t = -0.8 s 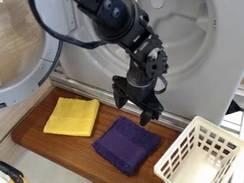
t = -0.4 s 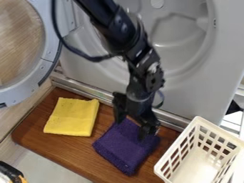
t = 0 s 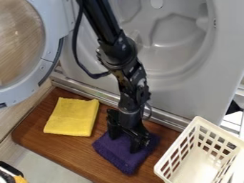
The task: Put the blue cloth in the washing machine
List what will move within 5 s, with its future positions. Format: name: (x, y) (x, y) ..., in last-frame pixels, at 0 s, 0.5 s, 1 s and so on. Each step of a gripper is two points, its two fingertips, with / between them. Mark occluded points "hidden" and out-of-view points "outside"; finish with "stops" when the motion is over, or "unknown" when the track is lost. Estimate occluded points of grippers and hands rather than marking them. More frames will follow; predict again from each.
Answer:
dark blue-purple cloth: (126, 145) (127, 143) (128, 141) (126, 146) (122, 156) (122, 124) (130, 76) (132, 64) (138, 56) (140, 56) (140, 53)
black robot gripper: (113, 139)/(133, 152) (117, 137)/(133, 150) (121, 136)/(134, 148) (120, 140)/(130, 151) (116, 149)/(124, 157) (115, 116)/(123, 124) (121, 70)/(130, 78) (127, 59)/(136, 66) (134, 55)/(142, 60) (136, 54)/(145, 60) (129, 41)/(154, 51)

